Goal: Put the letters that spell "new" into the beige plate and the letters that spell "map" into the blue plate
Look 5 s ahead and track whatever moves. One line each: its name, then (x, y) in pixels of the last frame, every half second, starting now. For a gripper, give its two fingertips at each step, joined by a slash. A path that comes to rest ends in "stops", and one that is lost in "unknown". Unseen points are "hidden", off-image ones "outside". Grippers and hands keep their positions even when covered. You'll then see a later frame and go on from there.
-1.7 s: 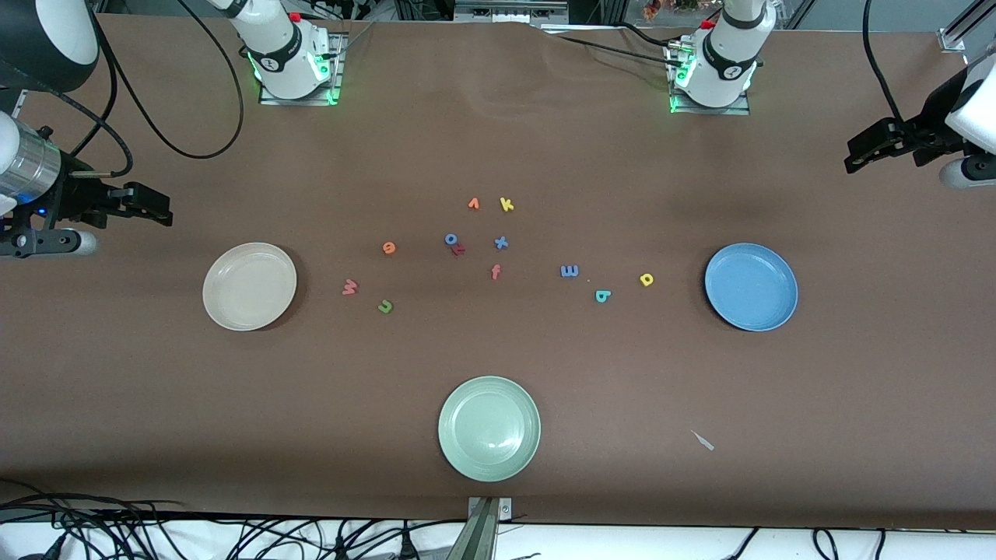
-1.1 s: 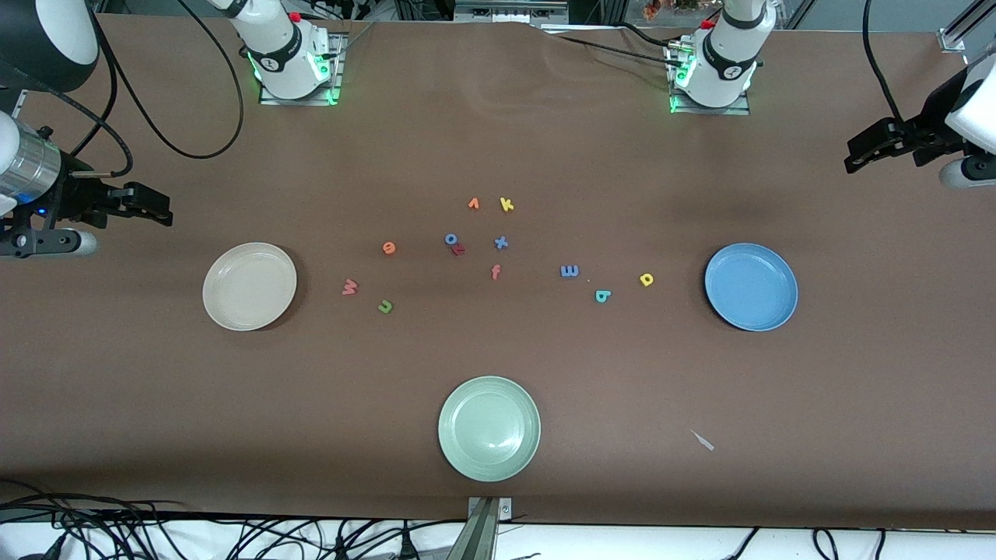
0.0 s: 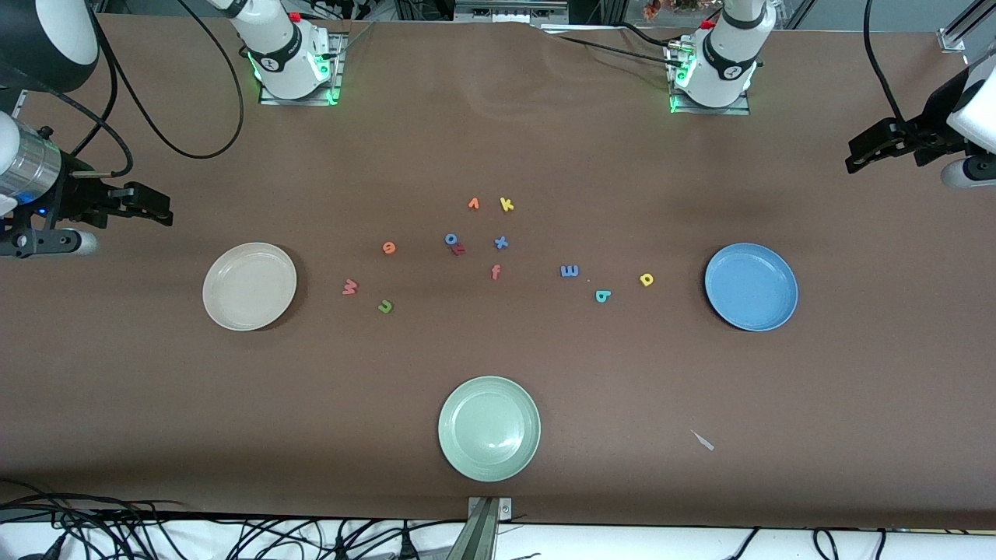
robot's left gripper: (850, 166)/(913, 160) (846, 166)/(909, 160) (846, 165)/(909, 159) (846, 165)/(909, 159) (845, 165)/(909, 159) (841, 169)/(904, 164) (836, 171)/(900, 166) (820, 182)/(881, 179) (766, 193)/(825, 196) (700, 235)/(751, 242) (660, 255)/(705, 264)
robot's right gripper: (109, 223)/(168, 220) (109, 223)/(168, 220) (109, 223)/(168, 220) (109, 223)/(168, 220) (110, 223)/(169, 220) (117, 224)/(175, 221) (143, 232)/(200, 227) (185, 245)/(240, 238) (234, 264)/(285, 263) (273, 278)/(318, 282) (301, 281)/(341, 292)

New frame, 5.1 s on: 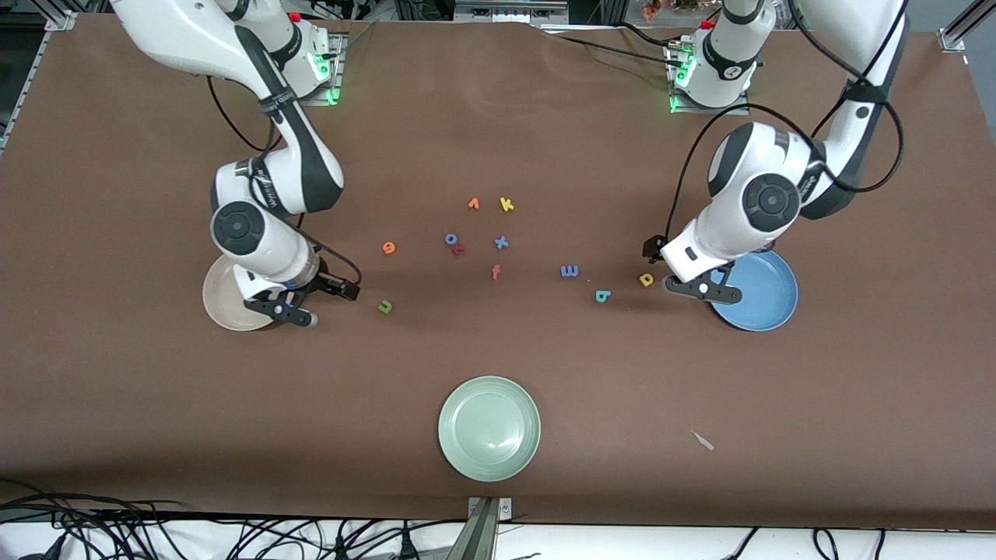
pink letter w: (349, 286) hidden hidden hidden hidden hidden (260, 289) hidden hidden (255, 291) (255, 291)
yellow letter a: (646, 280) (646, 280) hidden hidden hidden hidden (721, 280) stops
robot's left gripper: (652, 257)/(696, 266) (634, 265)/(675, 275) (630, 272)/(667, 280) (631, 270)/(662, 276) (638, 273)/(657, 277) (644, 276)/(657, 279) (695, 271)/(709, 274) (726, 267)/(750, 274) (678, 265)/(702, 273) (606, 268)/(629, 277) (596, 287)/(617, 297)
robot's right gripper: (311, 283)/(350, 296) (326, 282)/(362, 296) (330, 282)/(363, 296) (345, 289)/(355, 293) (343, 287)/(353, 291) (297, 285)/(309, 288) (251, 283)/(265, 284) (242, 286)/(283, 287) (281, 288)/(323, 295) (334, 293)/(372, 307) (358, 299)/(393, 316)

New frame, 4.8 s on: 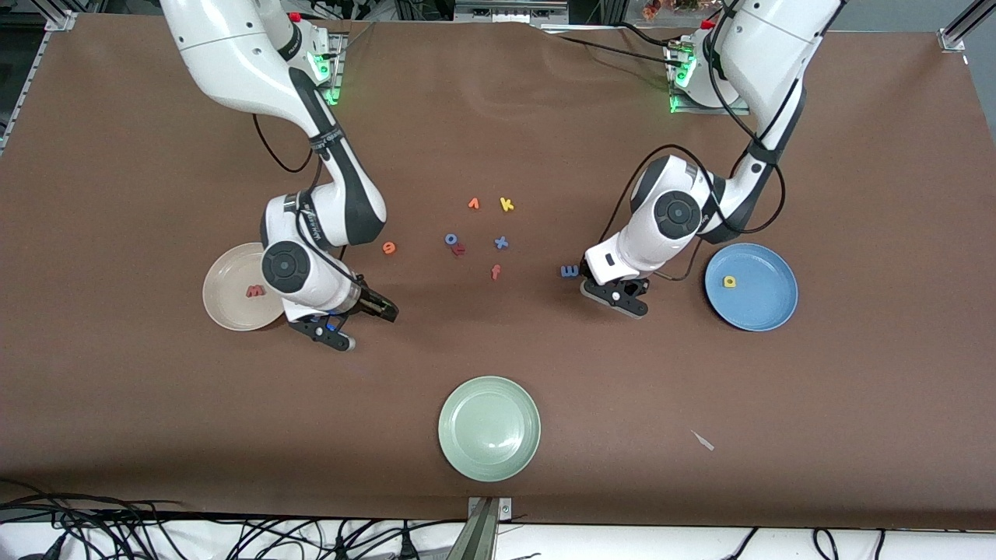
robot's left gripper: (589, 281)/(611, 292) (593, 285)/(615, 296) (588, 285)/(608, 295) (592, 288)/(609, 296) (595, 291)/(600, 293) (591, 291)/(610, 300) (592, 292)/(611, 301) (600, 297)/(604, 299) (636, 307)/(640, 308) (714, 278)/(718, 280) (757, 273)/(766, 277)
robot's right gripper: (353, 297)/(389, 314) (360, 300)/(394, 317) (367, 299)/(396, 314) (376, 301)/(395, 311) (379, 303)/(390, 309) (380, 305)/(390, 311) (342, 299)/(354, 303) (288, 291)/(301, 292) (266, 284)/(285, 283) (278, 274)/(318, 274) (321, 260)/(361, 264)

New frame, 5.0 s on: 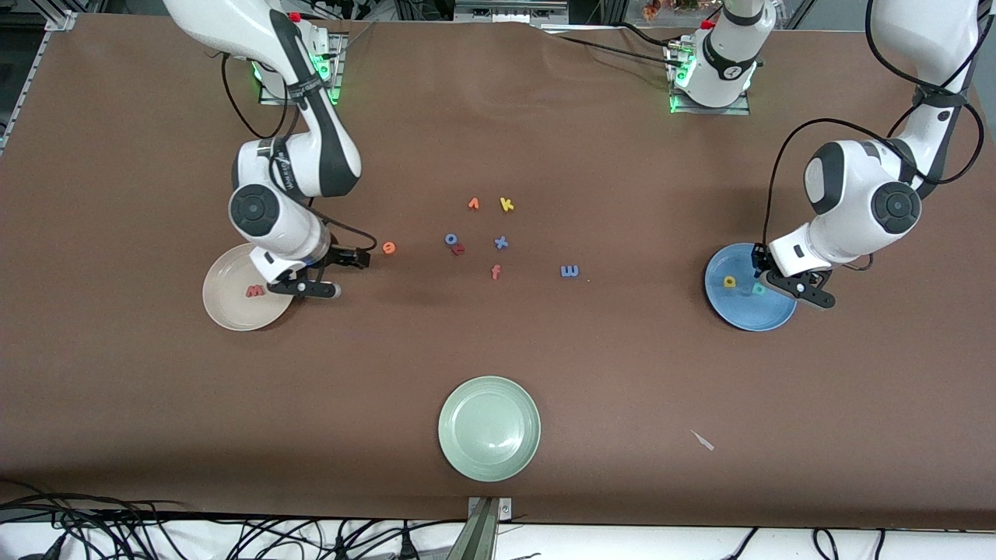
orange letter e: (389, 247) (389, 247) (389, 247) (389, 247) (389, 247) (389, 247) (389, 247) hidden hidden hidden (269, 283)
robot's left gripper: (757, 273)/(766, 277) (718, 267)/(745, 282) (608, 259)/(632, 275) (558, 249)/(581, 265) (557, 260)/(579, 278) (559, 266)/(580, 284) (561, 267)/(583, 286) (561, 263)/(587, 286) (565, 268)/(583, 285) (569, 273)/(579, 282) (595, 287)/(605, 294)
robot's right gripper: (320, 260)/(361, 264) (352, 249)/(390, 254) (362, 245)/(399, 250) (366, 247)/(397, 252) (373, 249)/(395, 252) (378, 249)/(395, 252) (381, 249)/(396, 252) (383, 250)/(394, 252) (376, 257)/(388, 259) (306, 275)/(319, 275) (256, 281)/(273, 278)

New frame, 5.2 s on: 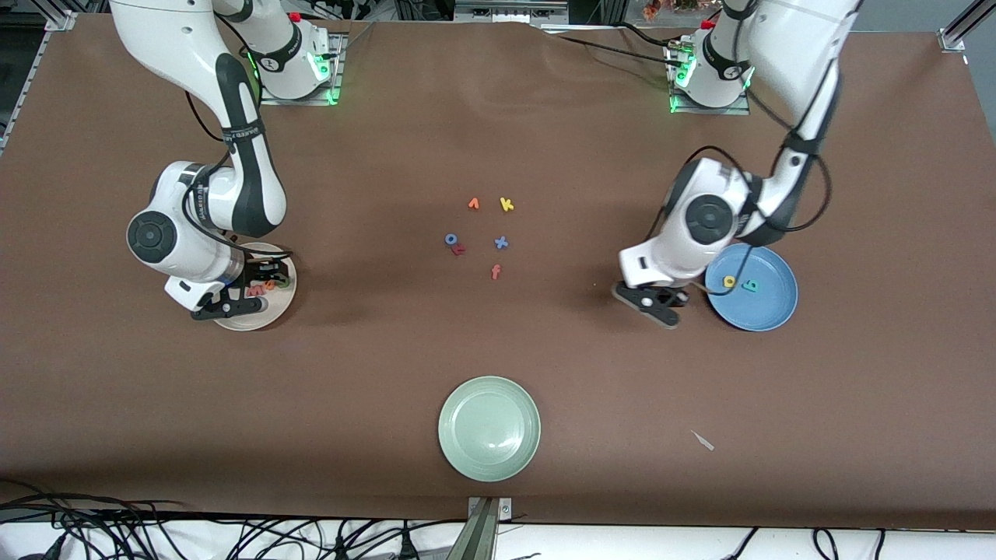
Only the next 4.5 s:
robot's left gripper: (633, 293)/(644, 299) (740, 287)/(752, 294) (766, 273)/(783, 282) (760, 264)/(798, 284) (788, 229)/(835, 252) (829, 161)/(892, 177) (849, 117)/(918, 126) (831, 152)/(895, 163) (826, 160)/(888, 167) (827, 167)/(890, 175)
robot's right gripper: (251, 283)/(280, 279) (255, 270)/(299, 265) (236, 247)/(287, 241) (204, 235)/(260, 224) (115, 199)/(177, 193) (101, 198)/(163, 194) (107, 200)/(169, 195) (107, 202)/(167, 198) (105, 210)/(167, 206) (105, 211)/(166, 207)

